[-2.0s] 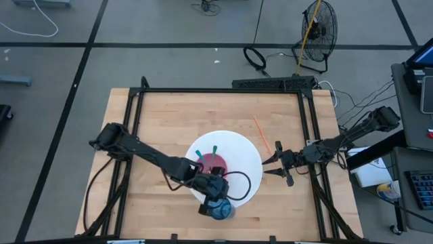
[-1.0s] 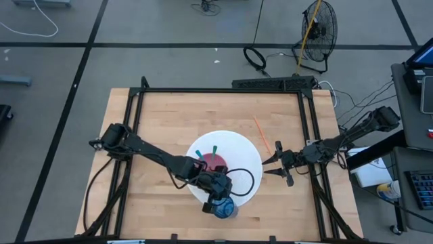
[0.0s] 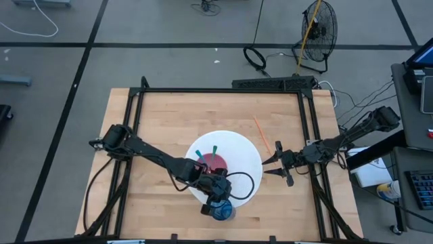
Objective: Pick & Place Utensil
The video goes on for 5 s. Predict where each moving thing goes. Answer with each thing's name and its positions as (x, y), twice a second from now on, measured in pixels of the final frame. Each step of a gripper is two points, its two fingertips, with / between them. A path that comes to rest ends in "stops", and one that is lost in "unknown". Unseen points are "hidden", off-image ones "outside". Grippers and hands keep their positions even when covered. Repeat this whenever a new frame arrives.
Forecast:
blue cup: (223, 210) (226, 205) (229, 202) (229, 201) (229, 201) (229, 201) (232, 198) (231, 196) (236, 183) (240, 170) (243, 161)
robot's left gripper: (227, 198)/(227, 199) (229, 192)/(228, 198) (231, 185)/(230, 192) (222, 164)/(222, 172) (190, 145)/(193, 152) (184, 145)/(186, 152) stops
robot's right gripper: (264, 171)/(262, 164) (264, 171)/(262, 164) (264, 171)/(262, 164) (259, 193)/(255, 185) (244, 213)/(239, 205) (237, 215)/(231, 209) (237, 210)/(234, 206) (237, 207)/(236, 207) (243, 186)/(243, 186) (244, 172)/(244, 172) (243, 171)/(243, 171)

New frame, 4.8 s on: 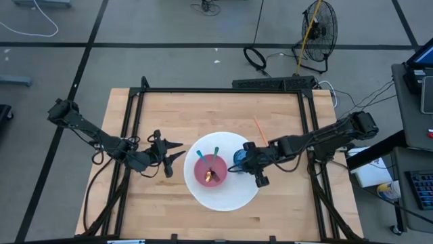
orange straw: (265, 140) (265, 140) (265, 140) (265, 140) (265, 140) (265, 140) (265, 140) (265, 140) (265, 140) (268, 141) (273, 142)
robot's left gripper: (183, 144)/(186, 151) (183, 144)/(186, 151) (183, 144)/(186, 151) (183, 144)/(186, 151) (183, 144)/(186, 151) (185, 161)/(185, 168) (173, 142)/(173, 149) (170, 135)/(170, 142) stops
robot's right gripper: (243, 171)/(243, 170) (244, 173)/(244, 172) (244, 173)/(243, 171) (244, 174)/(242, 170) (245, 173)/(243, 166) (259, 142)/(260, 136) (263, 127)/(266, 122) (258, 122)/(262, 119) (257, 125)/(260, 122) (259, 128)/(262, 125) (268, 133)/(269, 132)

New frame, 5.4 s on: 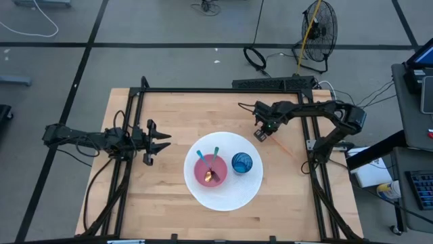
orange straw: (277, 142) (275, 135) (266, 119) (260, 116) (252, 123) (248, 153) (247, 153) (245, 153) (242, 154) stops
robot's right gripper: (270, 133)/(270, 133) (262, 124)/(262, 124) (256, 110)/(256, 110) (256, 108)/(256, 108) (251, 118)/(251, 118) (253, 141)/(253, 141) (250, 144)/(250, 144) (246, 146)/(246, 146) (241, 148)/(241, 148) (240, 149)/(240, 147) (243, 148)/(241, 139)

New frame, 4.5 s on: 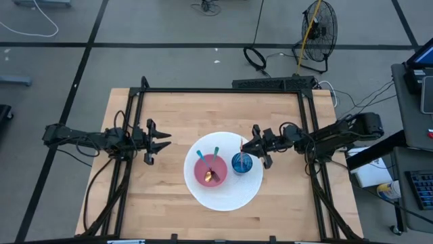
robot's left gripper: (171, 136)/(171, 142) (171, 136)/(171, 142) (170, 134)/(170, 141) (172, 132)/(173, 139) (172, 133)/(173, 139) (173, 133)/(173, 139) (170, 133)/(171, 140) (167, 133)/(167, 140) (167, 135)/(168, 142) (168, 138)/(168, 144) (167, 148)/(166, 155)
robot's right gripper: (240, 149)/(240, 147) (243, 148)/(241, 139) (256, 139)/(255, 128) (267, 141)/(267, 130) (269, 150)/(267, 139) (273, 147)/(273, 136) (273, 149)/(273, 138) stops

